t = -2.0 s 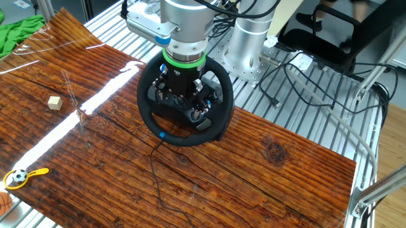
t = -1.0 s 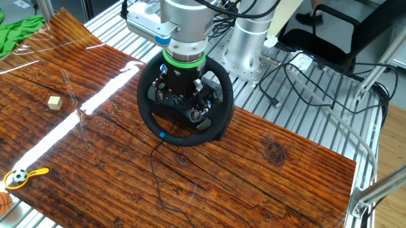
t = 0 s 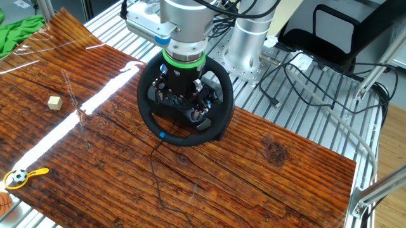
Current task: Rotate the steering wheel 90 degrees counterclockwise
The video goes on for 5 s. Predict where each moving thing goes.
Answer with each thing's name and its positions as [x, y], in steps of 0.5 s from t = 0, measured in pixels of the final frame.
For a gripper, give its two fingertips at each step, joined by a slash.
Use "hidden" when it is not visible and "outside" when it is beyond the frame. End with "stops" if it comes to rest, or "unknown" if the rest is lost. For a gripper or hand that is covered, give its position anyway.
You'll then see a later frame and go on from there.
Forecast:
gripper: [196, 114]/[165, 98] [196, 113]/[165, 97] [188, 113]/[172, 105] [181, 109]/[180, 109] [181, 103]/[181, 103] [179, 94]/[179, 94] [177, 87]/[177, 87] stops

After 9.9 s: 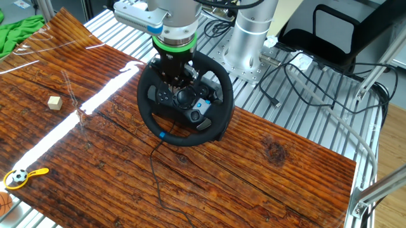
gripper: [174, 89]/[174, 89] [174, 89]/[174, 89] [174, 89]/[174, 89] [174, 89]/[174, 89] [174, 89]/[174, 89] [175, 93]/[175, 93] [175, 115]/[175, 115] [167, 125]/[167, 125] [162, 130]/[162, 130] stops

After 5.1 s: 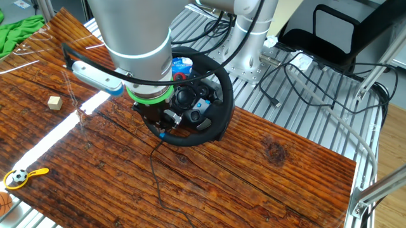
gripper: [162, 129]/[162, 129] [162, 129]/[162, 129] [162, 130]/[162, 130] [162, 130]/[162, 130] [162, 129]/[162, 129] [162, 129]/[162, 129] [164, 127]/[164, 127] [161, 104]/[161, 104] [163, 86]/[163, 86] [163, 76]/[163, 76] [165, 76]/[165, 76]

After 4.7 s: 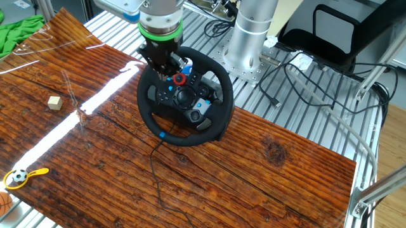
gripper: [163, 77]/[163, 77] [164, 77]/[164, 77] [165, 77]/[165, 77] [164, 77]/[164, 77] [165, 76]/[165, 76] [164, 77]/[164, 77] [164, 70]/[164, 70] [167, 65]/[167, 65] [167, 67]/[167, 67] stops

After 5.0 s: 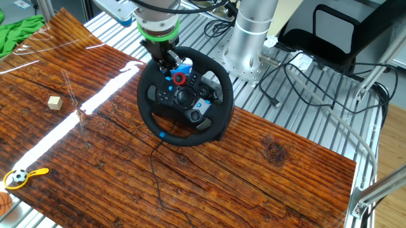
gripper: [165, 68]/[165, 68] [164, 69]/[164, 69] [164, 72]/[164, 72] [162, 76]/[162, 76] stops

